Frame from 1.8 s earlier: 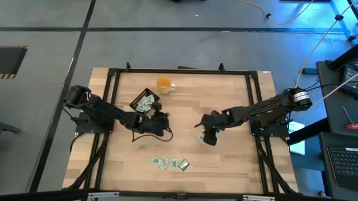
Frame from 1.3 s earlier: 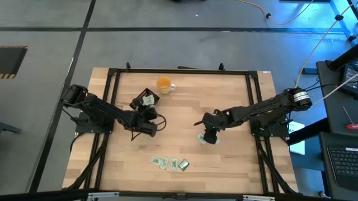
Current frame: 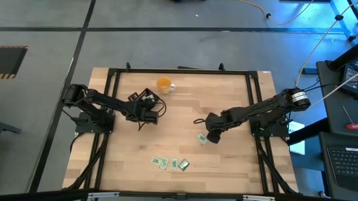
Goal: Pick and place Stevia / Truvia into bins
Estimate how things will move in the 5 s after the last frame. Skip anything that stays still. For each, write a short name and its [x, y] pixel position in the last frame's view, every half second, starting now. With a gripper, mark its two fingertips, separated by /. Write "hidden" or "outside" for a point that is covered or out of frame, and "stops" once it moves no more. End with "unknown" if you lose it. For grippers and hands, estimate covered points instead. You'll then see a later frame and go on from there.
green sweetener packet: hidden hidden hidden hidden hidden hidden hidden hidden [176, 135] [161, 116] [148, 101]
robot's left gripper: [145, 103]/[146, 104] [147, 104]/[148, 106] [147, 104]/[148, 106] [162, 109]/[163, 111] [178, 128]/[177, 131] [179, 138]/[177, 143] [180, 141]/[177, 146] [179, 143]/[179, 143] [175, 138]/[175, 138] [158, 113]/[158, 113] [143, 104]/[143, 104]
robot's right gripper: [214, 131]/[215, 128] [211, 132]/[213, 130] [211, 130]/[212, 129] [204, 132]/[204, 132] [189, 146]/[189, 146] [184, 150]/[184, 150] [182, 144]/[181, 144] [182, 144]/[181, 144] [189, 143]/[188, 141] [201, 138]/[202, 135] [202, 142]/[203, 139]

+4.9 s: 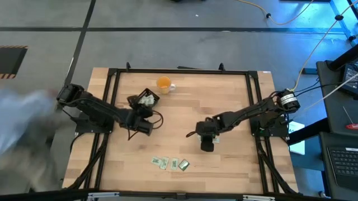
green sweetener packet: [214, 140] hidden hidden hidden hidden hidden hidden [182, 143] [179, 141] [176, 137] [163, 120]
robot's left gripper: [145, 104]/[145, 104] [140, 104]/[140, 105] [140, 104]/[141, 106] [141, 104]/[142, 106] [145, 102]/[146, 104] [154, 107]/[155, 110] [175, 132]/[174, 136] [177, 139]/[175, 144] [177, 139]/[175, 143] [176, 141]/[176, 141] [164, 119]/[164, 119]
robot's right gripper: [202, 141]/[202, 138] [210, 141]/[211, 138] [214, 140]/[215, 136] [215, 138]/[215, 138] [207, 140]/[207, 140] [195, 139]/[195, 139] [184, 150]/[184, 150] [180, 142]/[180, 142] [178, 140]/[178, 140] [178, 139]/[178, 139] [190, 137]/[190, 134]

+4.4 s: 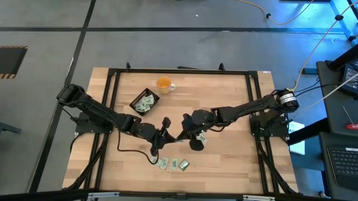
green sweetener packet: [178, 141] [166, 124] [153, 107] hidden hidden hidden hidden hidden [148, 102] stops
green sweetener packet: [202, 138] hidden hidden hidden hidden hidden hidden hidden hidden [182, 147] [178, 145]
robot's left gripper: [176, 141]/[176, 141] [169, 126]/[169, 126] [151, 107]/[151, 107] [145, 103]/[145, 103] [144, 103]/[144, 103] [145, 103]/[146, 104] [145, 103]/[146, 104] [146, 101]/[147, 104] [160, 114]/[160, 117] [176, 138]/[174, 142] [177, 141]/[175, 146]
robot's right gripper: [178, 139]/[178, 139] [187, 137]/[187, 134] [196, 138]/[197, 135] [204, 140]/[205, 138] [205, 142]/[206, 139] [206, 141]/[206, 139] [205, 140]/[205, 140] [197, 142]/[197, 142] [195, 139]/[195, 139] [185, 149]/[185, 149] [183, 147]/[183, 147]

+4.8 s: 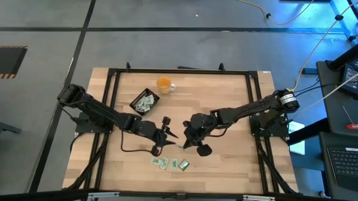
green sweetener packet: [180, 147] [174, 142] [168, 137] [157, 122] [146, 103] stops
robot's left gripper: [178, 138]/[176, 143] [178, 143]/[176, 147] [176, 144]/[176, 144] [153, 110]/[153, 110] [144, 105]/[144, 105] stops
robot's right gripper: [184, 148]/[184, 148] [183, 147]/[183, 147] [184, 147]/[183, 145] [186, 149]/[184, 145] [187, 155]/[185, 151] [188, 158]/[187, 153] [185, 161]/[183, 157] [186, 163]/[184, 159] [186, 162]/[185, 160] [186, 157]/[186, 157] [189, 140]/[189, 140]

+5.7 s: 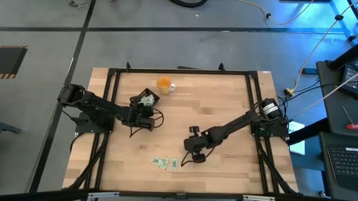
dark green sweetener packet: hidden hidden hidden [190, 138] [183, 149] [179, 153] [178, 151] [177, 151] [175, 148] [167, 130] [150, 108]
robot's left gripper: [145, 105]/[146, 108] [145, 105]/[146, 108] [146, 104]/[147, 107] [155, 111]/[155, 116] [175, 137]/[174, 142] [178, 148]/[176, 152] [178, 151]/[176, 155] [178, 150]/[178, 151] [177, 149]/[177, 149] [167, 129]/[167, 130] [151, 111]/[151, 111]
robot's right gripper: [189, 147]/[189, 144] [190, 147]/[189, 145] [191, 145]/[191, 145] [192, 138]/[192, 138] [183, 154]/[183, 154] [180, 154]/[180, 154] [179, 152]/[179, 152] [178, 151]/[178, 151] [182, 152]/[180, 150] [182, 153]/[179, 148] [179, 157]/[176, 152]

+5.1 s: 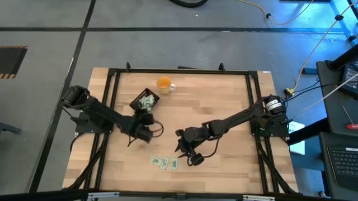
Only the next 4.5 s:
green sweetener packet: [175, 164] [175, 164] [175, 164] [173, 164] [172, 161] [174, 155] [172, 153] [171, 151] [168, 146] [158, 132]
robot's left gripper: [147, 109]/[148, 109] [143, 105]/[143, 106] [142, 104]/[142, 105] [144, 105]/[145, 107] [147, 108]/[148, 110] [165, 129]/[165, 131] [169, 143]/[168, 145] [170, 148]/[168, 149] [169, 150]/[168, 151] [165, 143]/[165, 143]
robot's right gripper: [178, 158]/[175, 152] [179, 161]/[176, 156] [179, 162]/[176, 157] [177, 163]/[175, 158] [176, 160]/[175, 159] [179, 150]/[178, 149] [176, 149]/[175, 149] [174, 148]/[174, 147] [174, 147]/[174, 146] [174, 141]/[173, 137]

